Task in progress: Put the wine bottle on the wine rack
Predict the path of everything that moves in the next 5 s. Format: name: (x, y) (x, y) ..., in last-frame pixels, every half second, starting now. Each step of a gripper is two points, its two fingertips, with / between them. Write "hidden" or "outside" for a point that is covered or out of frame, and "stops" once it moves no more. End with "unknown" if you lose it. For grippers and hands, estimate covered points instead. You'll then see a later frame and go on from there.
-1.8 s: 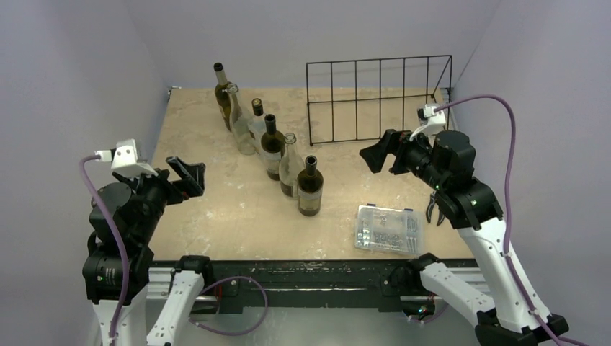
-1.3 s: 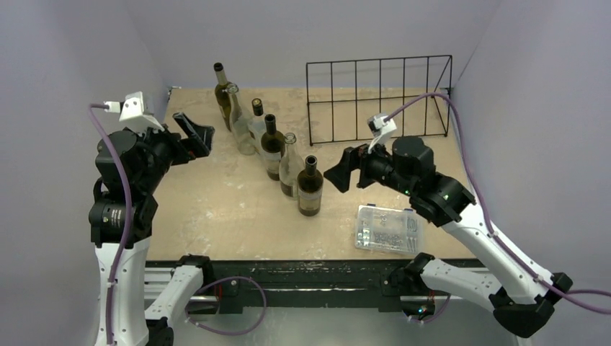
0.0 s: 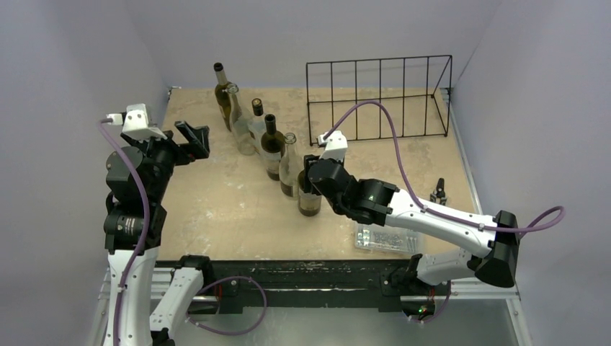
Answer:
dark green wine bottle with cream label: (309, 189) (316, 184) (323, 179) (331, 173) (337, 142) (332, 124) (328, 118) (326, 114) (323, 112) stops
robot's right gripper: (306, 172)/(323, 169) (308, 172)/(320, 170) (315, 171)/(325, 169) (332, 155)/(342, 153) (342, 118)/(352, 118) (332, 100)/(342, 100) (325, 96)/(334, 96) (325, 91)/(333, 91) (322, 91)/(330, 90) (320, 84)/(328, 84) (319, 79)/(327, 78)

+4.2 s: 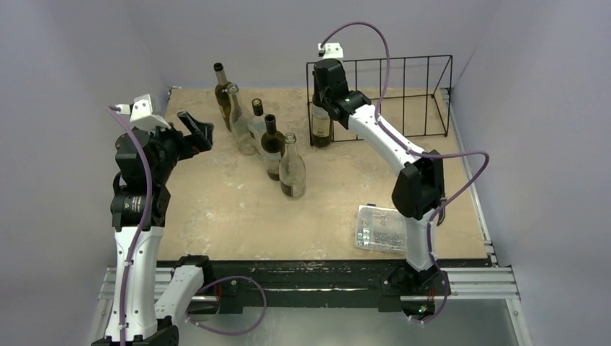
robot's right gripper: (321, 88)/(329, 87) (320, 82)/(328, 82) (318, 78)/(326, 77) (313, 80)/(324, 79) (309, 83)/(333, 81) (319, 94)/(347, 93) (329, 173)/(355, 170) (298, 190)/(320, 178) (283, 162)/(308, 151) (282, 157)/(302, 148) (281, 158)/(300, 150)

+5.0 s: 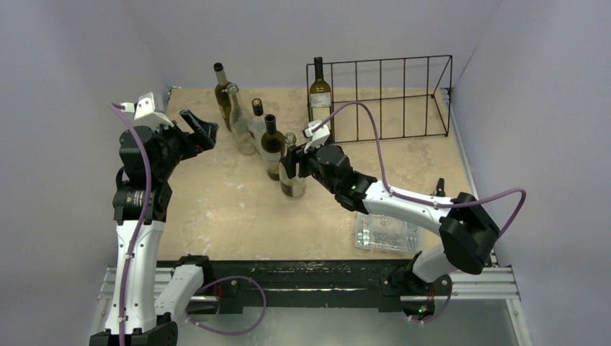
clear glass wine bottle: (292, 171) (293, 171) (295, 172) (303, 172) (332, 154) (345, 128) (350, 115) (349, 113) (347, 111) stops
robot's right gripper: (281, 158)/(299, 150) (282, 157)/(297, 151) (286, 159)/(300, 152) (296, 157)/(311, 151) (326, 139)/(341, 137) (342, 102)/(358, 100) (347, 93)/(361, 92) (344, 92)/(358, 91) (342, 85)/(355, 84) (340, 81)/(353, 81) (339, 80)/(352, 80)

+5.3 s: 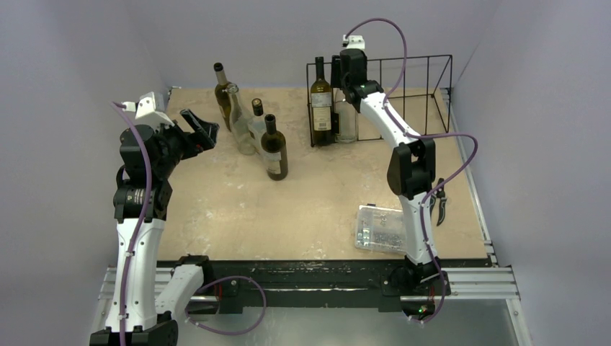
robot's right gripper: (337, 78)/(353, 78) (338, 85)/(355, 85) (348, 107)/(365, 109) (328, 151)/(347, 149) (301, 177)/(321, 170) (282, 177)/(305, 168) (265, 158)/(289, 149) (262, 154)/(286, 146) (259, 152)/(283, 145) (260, 152)/(283, 145) (265, 155)/(287, 148)

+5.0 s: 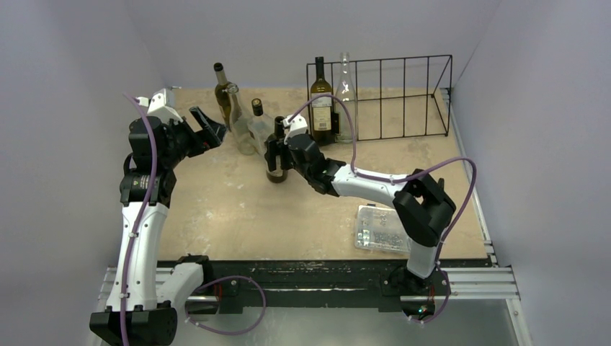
dark green wine bottle with white label: (278, 153) (300, 146) (321, 140) (352, 128) (378, 116) (380, 109) (375, 107) (372, 105) stops
robot's right gripper: (266, 155)/(288, 148) (273, 157)/(295, 150) (301, 144)/(324, 140) (350, 125)/(374, 126) (368, 111)/(392, 114) (369, 106)/(393, 108) (364, 107)/(387, 108) (362, 104)/(384, 105) (364, 101)/(385, 103) (363, 99)/(384, 100) (361, 94)/(385, 96)

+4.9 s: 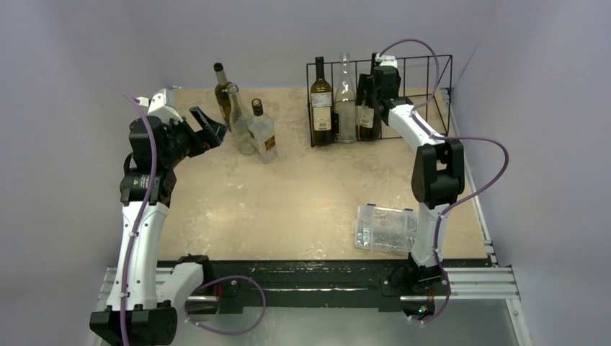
robot's right gripper: (362, 98)/(384, 99) (361, 92)/(385, 95) (365, 96)/(390, 100) (355, 129)/(378, 133) (318, 149)/(341, 146) (281, 165)/(304, 157) (258, 158)/(280, 147) (251, 145)/(275, 136) (253, 138)/(278, 130) stops

